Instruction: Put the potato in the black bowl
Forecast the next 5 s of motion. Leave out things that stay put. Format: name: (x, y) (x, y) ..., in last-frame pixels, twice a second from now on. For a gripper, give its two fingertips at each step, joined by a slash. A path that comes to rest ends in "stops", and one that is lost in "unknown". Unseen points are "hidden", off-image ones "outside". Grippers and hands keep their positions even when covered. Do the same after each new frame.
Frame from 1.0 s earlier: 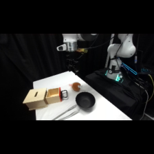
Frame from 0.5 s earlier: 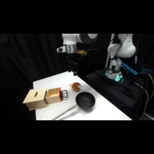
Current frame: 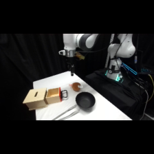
brown plush potato with red hat: (76, 87) (76, 87) (76, 87) (76, 87) (76, 87) (75, 87) (74, 82) (79, 82) (89, 86) (90, 92) (88, 96)
black robot gripper: (71, 72)/(72, 76) (75, 74)/(73, 78) (75, 78)/(74, 82) (75, 82)/(75, 86) (75, 84)/(75, 88) (75, 85)/(74, 88) (74, 81)/(74, 84) (78, 81)/(80, 83) (89, 85)/(92, 88) (91, 90)/(94, 93) (89, 94)/(93, 97)

